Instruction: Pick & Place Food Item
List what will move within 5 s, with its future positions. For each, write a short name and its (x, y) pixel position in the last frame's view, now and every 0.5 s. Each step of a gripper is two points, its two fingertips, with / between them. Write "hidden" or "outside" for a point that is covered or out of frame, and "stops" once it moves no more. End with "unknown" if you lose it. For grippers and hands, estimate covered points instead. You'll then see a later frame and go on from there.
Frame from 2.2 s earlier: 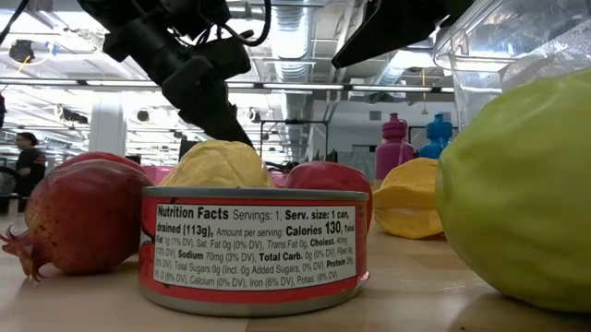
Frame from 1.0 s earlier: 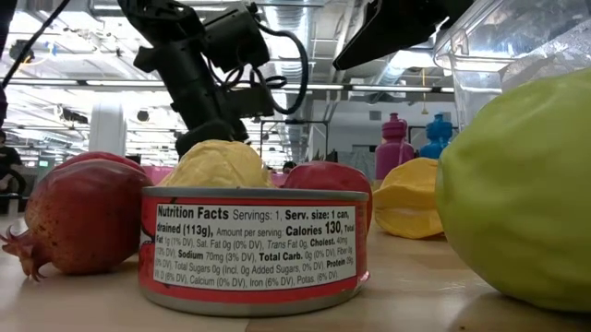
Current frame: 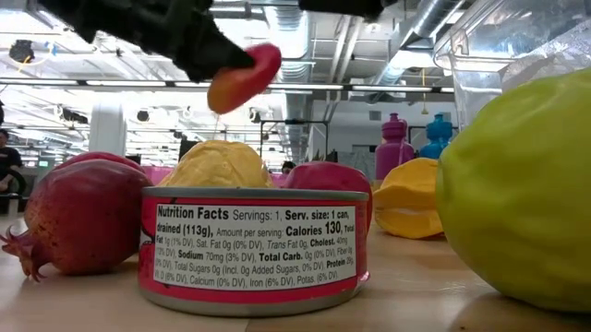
red-yellow mango: (244, 78) (244, 73) (244, 67) (245, 62) (244, 65) (247, 62) (271, 58) (365, 29) (475, 3) (540, 14) hidden
robot's left gripper: (254, 72)/(256, 63) (252, 55)/(252, 42) (252, 56)/(252, 44) (252, 57)/(252, 44) (252, 60)/(252, 48) (253, 59)/(252, 46) (243, 94)/(237, 81) stops
robot's right gripper: outside/(295, 10) outside/(284, 14) (274, 23)/(280, 44) (262, 24)/(269, 43) (240, 38)/(247, 56) (243, 33)/(248, 48) (269, 24)/(271, 41) outside/(352, 13) outside outside/(476, 18) (524, 96)/(476, 120)

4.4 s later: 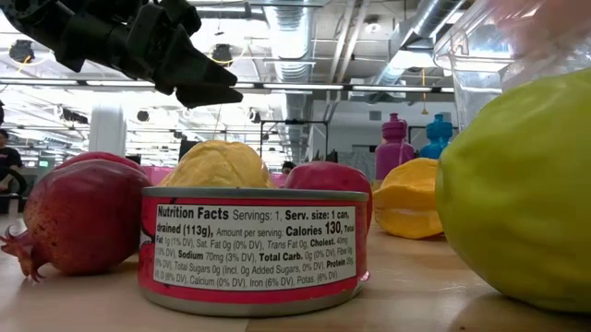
robot's left gripper: (242, 97)/(236, 82) (242, 97)/(236, 82) (242, 97)/(236, 82) (248, 81)/(243, 62) (263, 89)/(261, 70) (301, 131)/(307, 126) (326, 159)/(335, 158) (328, 181)/(336, 183) (328, 189)/(334, 192) (330, 187)/(335, 189) (342, 130)/(347, 129)
robot's right gripper: outside (512, 91)/(471, 113) (546, 20)/(489, 71) outside outside outside outside outside outside stops

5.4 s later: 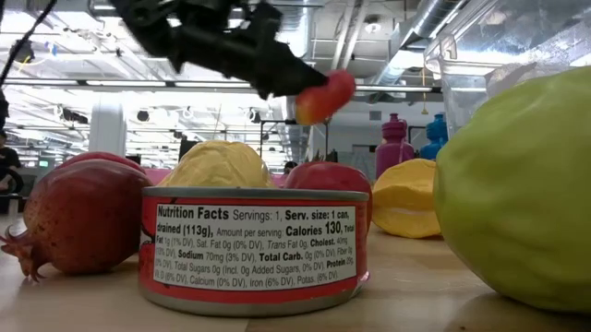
red-yellow mango: (325, 98) (298, 93) (295, 89) (295, 87) (298, 84) (308, 79) (318, 74) (402, 57) (487, 41) (553, 34) (548, 67)
robot's left gripper: (318, 85)/(322, 79) (296, 82)/(296, 76) (295, 77)/(293, 71) (295, 74)/(293, 68) (295, 72)/(293, 65) (294, 72)/(290, 61) (257, 55)/(242, 35) (248, 72)/(236, 56) stops
robot's right gripper: outside outside/(348, 18) (320, 55)/(321, 64) (313, 60)/(313, 70) (312, 58)/(311, 64) (312, 56)/(311, 62) (336, 42)/(332, 50) outside outside outside/(539, 9) (563, 58)/(539, 73)

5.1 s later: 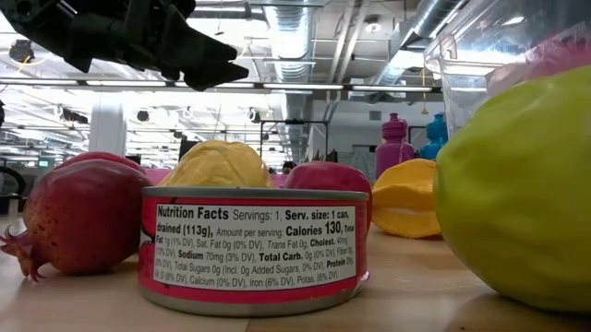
robot's left gripper: (248, 72)/(236, 56) (248, 72)/(237, 56) (248, 72)/(237, 56) (267, 91)/(259, 75) (308, 119)/(307, 109) (310, 127)/(308, 118) (308, 130)/(306, 121) stops
robot's right gripper: (564, 54)/(535, 72) (565, 31)/(513, 72) outside outside (416, 56)/(416, 72) (427, 123)/(425, 132) (427, 141)/(417, 147) (431, 159)/(417, 166) (434, 180)/(419, 184) (426, 165)/(417, 168) (381, 88)/(374, 94)

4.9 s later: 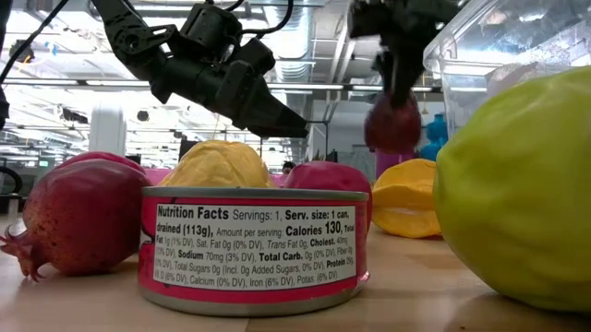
dark red pomegranate: (393, 125) (341, 66) hidden hidden hidden hidden (489, 2) (531, 27) (566, 52) (573, 74) hidden
robot's right gripper: (390, 105)/(383, 110) (344, 43)/(339, 54) outside outside outside outside outside outside outside/(587, 58) outside outside/(543, 33)

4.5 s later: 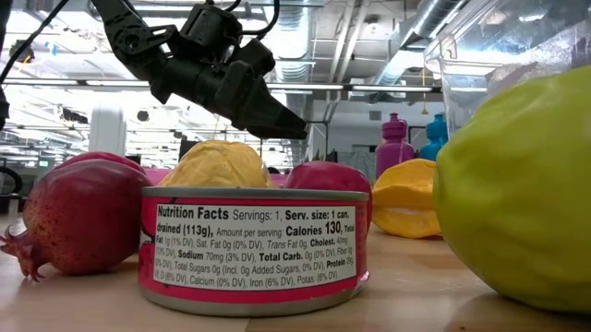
robot's left gripper: (306, 134)/(304, 126) (306, 134)/(304, 126) (305, 135)/(304, 127) (305, 136)/(303, 128) (307, 131)/(306, 123) (310, 125)/(310, 115) (313, 117)/(313, 106) (312, 117)/(313, 106) (312, 119)/(312, 109) (311, 122)/(311, 112) (310, 124)/(310, 114)
robot's right gripper: outside outside/(543, 33) outside/(552, 28) outside/(491, 29) outside outside outside outside/(348, 12) (364, 90)/(373, 102) (385, 122)/(391, 131) (400, 147)/(401, 154)

